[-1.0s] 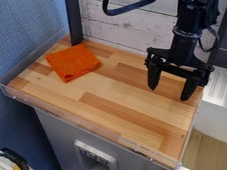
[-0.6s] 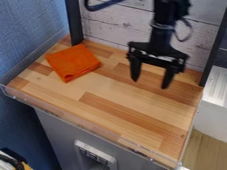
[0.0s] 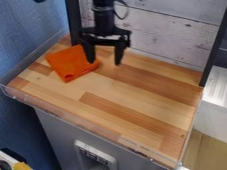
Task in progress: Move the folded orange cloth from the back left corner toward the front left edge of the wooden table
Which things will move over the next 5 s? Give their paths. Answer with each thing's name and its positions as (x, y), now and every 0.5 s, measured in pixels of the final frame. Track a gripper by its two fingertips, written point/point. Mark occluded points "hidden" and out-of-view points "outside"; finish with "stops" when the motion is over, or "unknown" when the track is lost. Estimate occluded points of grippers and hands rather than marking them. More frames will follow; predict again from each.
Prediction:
folded orange cloth: (73, 62) (73, 62) (73, 62) (73, 62) (73, 62) (73, 62) (73, 62) (69, 73) (67, 79) (66, 80) (66, 81)
black robot gripper: (92, 63)/(117, 65) (69, 49)/(93, 49) (66, 47)/(80, 47) (69, 54)/(74, 54) (72, 61)/(76, 60) (75, 65)/(79, 65) (77, 68)/(80, 68) (71, 81)/(74, 82) (67, 88)/(71, 88) (61, 79)/(72, 82) (57, 68)/(75, 74)

